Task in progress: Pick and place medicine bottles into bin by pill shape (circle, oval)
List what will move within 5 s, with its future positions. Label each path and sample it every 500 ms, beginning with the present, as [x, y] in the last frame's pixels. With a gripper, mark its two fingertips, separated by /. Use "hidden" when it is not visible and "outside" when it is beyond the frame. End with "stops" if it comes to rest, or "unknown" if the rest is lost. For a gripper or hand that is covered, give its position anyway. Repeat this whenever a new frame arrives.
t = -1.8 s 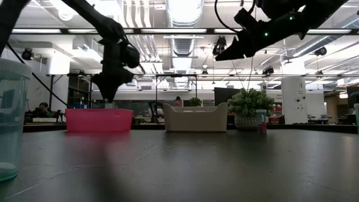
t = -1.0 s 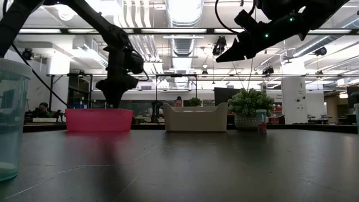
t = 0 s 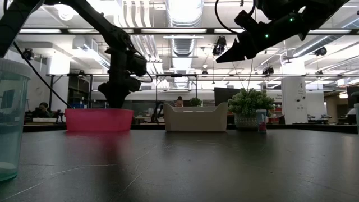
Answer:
bottle with red pills: [261, 121] [261, 121] [261, 121] [261, 121] [261, 121] [261, 121] [261, 121] [262, 121] [240, 95] [219, 78] [209, 97]
left gripper: [119, 113]/[113, 111] [121, 100]/[121, 99] [129, 79]/[133, 76] [145, 34]/[147, 25] [137, 24]/[136, 14] [137, 25]/[135, 15] [137, 24]/[135, 15] [140, 31]/[137, 25] [137, 32]/[135, 26] [133, 31]/[132, 25] [125, 22]/[124, 15]
right gripper: [215, 60]/[217, 62] [215, 59]/[217, 63] [218, 61]/[221, 65] [233, 73]/[239, 78] [250, 89]/[261, 91] [253, 109]/[266, 110] [255, 118]/[267, 117] [257, 118]/[266, 117] [235, 91]/[243, 91] [215, 74]/[222, 75] [205, 95]/[213, 94]

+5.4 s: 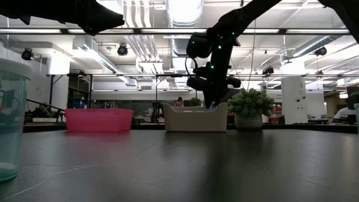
left gripper: [125, 22]/[123, 16] [125, 23]/[123, 16] [125, 23]/[124, 16] [125, 24]/[124, 17] [125, 24]/[124, 17] [126, 24]/[124, 17] [126, 24]/[124, 17] [126, 24]/[124, 17] [126, 25]/[125, 19] [132, 28]/[130, 18] [144, 15]/[140, 10]
right gripper: [207, 109]/[215, 108] [209, 114]/[217, 113] [204, 111]/[213, 110] [199, 102]/[206, 102] [196, 105]/[199, 106] [196, 110]/[199, 111] [196, 108]/[198, 108] [201, 91]/[203, 92] [205, 67]/[207, 69] [213, 49]/[215, 52] [227, 18]/[228, 22]

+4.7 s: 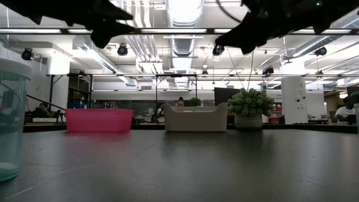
teal bottle with white pills: [10, 118] [10, 118] [10, 118] [10, 118] [10, 118] [10, 118] [10, 118] [7, 117] [25, 110] [58, 100] [92, 90]
left gripper: [135, 30]/[134, 17] [147, 10]/[142, 8] outside outside outside [45, 97]/[0, 95] [37, 93]/[0, 93] [28, 89]/[0, 90] [42, 87]/[21, 88] [70, 86]/[55, 86] [97, 85]/[90, 84]
right gripper: [215, 41]/[217, 44] [232, 10]/[232, 14] [234, 7]/[235, 11] [234, 0]/[235, 3] stops

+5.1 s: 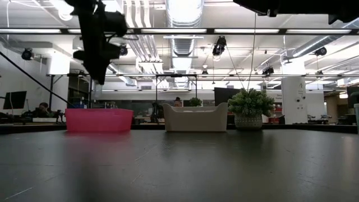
left gripper: [103, 85]/[96, 84] [100, 96]/[93, 94] [97, 107]/[89, 105] [97, 108]/[90, 107] [101, 104]/[94, 103] [104, 99]/[98, 98] [117, 68]/[113, 67] [129, 43]/[127, 41] [134, 41]/[132, 37] [138, 39]/[137, 34] [143, 35]/[141, 29]
right gripper: [233, 0]/[234, 2] [233, 0]/[234, 2] [233, 0]/[234, 3] [233, 0]/[234, 3] [233, 0]/[234, 3] [233, 0]/[234, 3] [231, 8]/[232, 11] [234, 17]/[235, 20] [253, 31]/[255, 34] [272, 45]/[275, 47] [294, 57]/[297, 58]

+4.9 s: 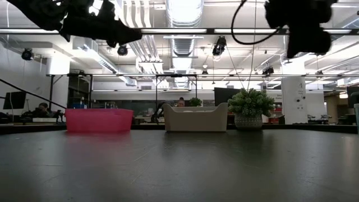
pale white-capped pill bottle: [358, 119] [358, 119] [358, 119] [358, 119] [358, 119] [358, 119] [358, 119] [357, 119] [356, 117] [313, 92] [265, 84]
left gripper: [142, 37]/[141, 31] [145, 25]/[144, 18] [149, 13]/[147, 5] [150, 10]/[148, 3] [150, 11]/[148, 3] [150, 11]/[148, 4] [150, 12]/[148, 6] [150, 14]/[147, 8] [149, 20]/[146, 15] [144, 25]/[141, 20] [137, 24]/[133, 19]
right gripper: [288, 57]/[291, 58] [320, 61]/[322, 61] [353, 64]/[353, 64] [354, 77]/[358, 77] [348, 92]/[358, 92] [347, 105]/[358, 105] [350, 118]/[358, 118] [353, 122]/[358, 121] [351, 114]/[358, 113] [306, 88]/[317, 87] [258, 81]/[269, 80]

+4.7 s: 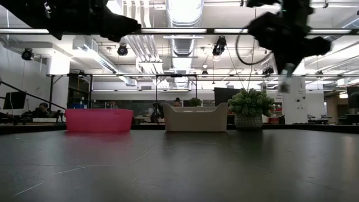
pale white-capped pill bottle: [287, 78] [250, 88] [213, 98] hidden hidden hidden hidden hidden hidden hidden hidden
left gripper: [141, 26]/[137, 21] [134, 23]/[130, 18] [127, 19]/[122, 14] [125, 18]/[119, 12] [125, 18]/[119, 13] [126, 18]/[119, 13] [126, 19]/[119, 13] [126, 19]/[119, 13] [126, 20]/[120, 14] [146, 30]/[144, 27] [159, 35]/[157, 33]
right gripper: [279, 75]/[291, 74] [244, 85]/[254, 84] [209, 96]/[217, 95] [196, 103]/[204, 103] [198, 109]/[206, 108] [199, 114]/[209, 113] [198, 115]/[207, 114] [197, 114]/[207, 114] [201, 96]/[209, 97] [207, 76]/[213, 79] [219, 67]/[224, 72]

